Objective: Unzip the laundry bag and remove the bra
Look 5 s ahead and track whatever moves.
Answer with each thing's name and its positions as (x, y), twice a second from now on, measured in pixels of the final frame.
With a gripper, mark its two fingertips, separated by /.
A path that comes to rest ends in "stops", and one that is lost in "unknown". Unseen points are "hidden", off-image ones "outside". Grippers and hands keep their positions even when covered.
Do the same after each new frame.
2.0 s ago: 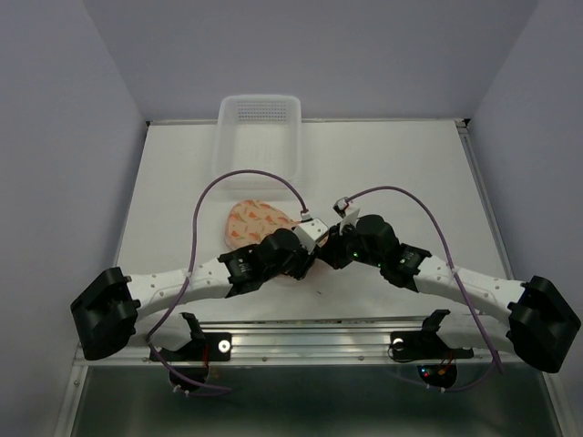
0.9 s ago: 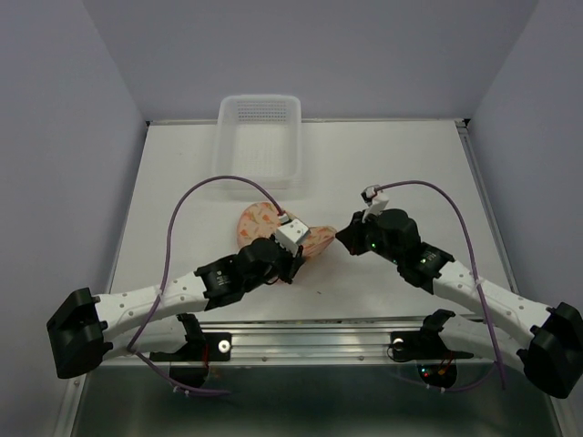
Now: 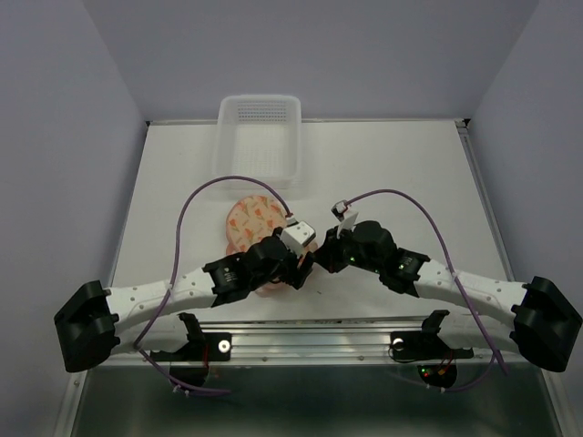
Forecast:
pink patterned laundry bag: (268, 244) (267, 241) (291, 232) (299, 232) (293, 236) (294, 236) (297, 235) (298, 235) (298, 235) (298, 235) (272, 242)
robot's left gripper: (294, 252)/(312, 268) (306, 264)/(306, 264) (311, 260)/(311, 260) (290, 258)/(312, 275) (301, 255)/(320, 270) (312, 264)/(312, 264) (301, 255)/(324, 271) (267, 208)/(297, 209) (197, 205)/(227, 196) (183, 204)/(214, 195) (183, 205)/(214, 196)
robot's right gripper: (310, 255)/(310, 255) (314, 252)/(314, 252) (340, 232)/(340, 232) (338, 242)/(338, 242) (321, 257)/(321, 257) (322, 253)/(322, 253) (331, 250)/(331, 250) (327, 246)/(351, 238) (271, 232)/(294, 218) (278, 227)/(280, 226) (280, 199)/(280, 199)

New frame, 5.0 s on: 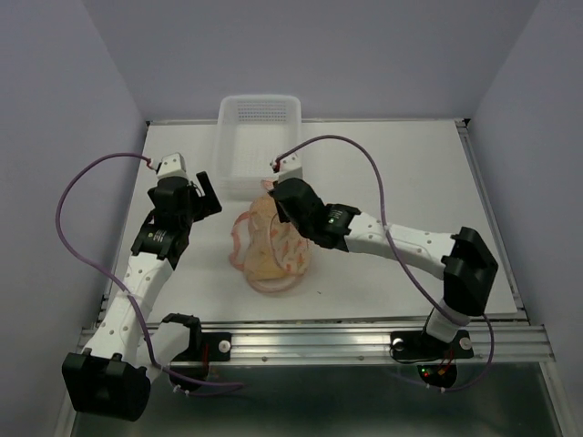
pink patterned laundry bag: (271, 242) (294, 241) (294, 241) (295, 241) (299, 240) stops
beige bra: (269, 239) (266, 235) (266, 235) (267, 235) (270, 234) (273, 230) (273, 179) (273, 127) (265, 112) (273, 148) (267, 149)
robot's left gripper: (183, 205)/(214, 196) (190, 206)/(220, 199) (239, 238)/(265, 233) (232, 254)/(257, 243) (244, 260)/(259, 255) (259, 254)/(260, 254) (272, 215)/(272, 215) (262, 123)/(262, 123) (265, 81)/(265, 81) (258, 146)/(258, 146) (243, 165)/(248, 164)
robot's right gripper: (284, 196)/(284, 196) (347, 219)/(370, 218) (323, 229)/(347, 223) (309, 250)/(327, 245) (307, 252)/(326, 248) (307, 254)/(325, 250) (308, 257)/(326, 254) (317, 256)/(335, 249) (323, 259)/(342, 250) (324, 262)/(343, 252) (332, 252)/(355, 246)

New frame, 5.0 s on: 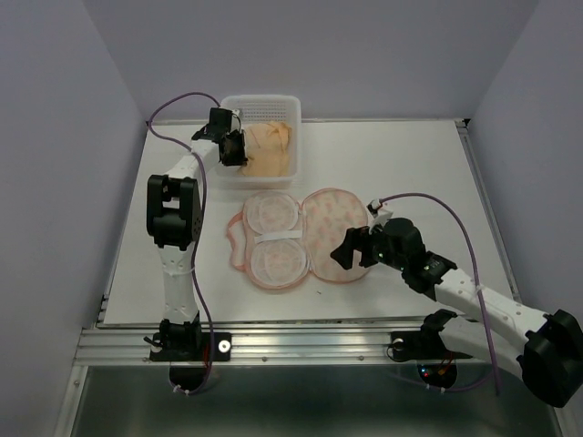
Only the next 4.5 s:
pink patterned laundry bag: (301, 239) (301, 239) (327, 231) (354, 224) (376, 218) stops
robot's left gripper: (245, 164)/(246, 164) (223, 135)/(251, 130) (204, 186)/(234, 183) (200, 206)/(229, 203) (202, 210)/(231, 208) (202, 210)/(231, 208) (190, 210)/(220, 202) (145, 209)/(179, 196) (118, 228)/(154, 212) (129, 226)/(164, 212)
robot's right gripper: (331, 253)/(353, 246) (353, 246)/(378, 248) (365, 230)/(370, 231) (390, 202)/(390, 202) (390, 184)/(390, 184) (347, 218)/(366, 214) (370, 180)/(401, 183) (461, 175)/(498, 188) (484, 205)/(524, 215) (477, 208)/(517, 215)

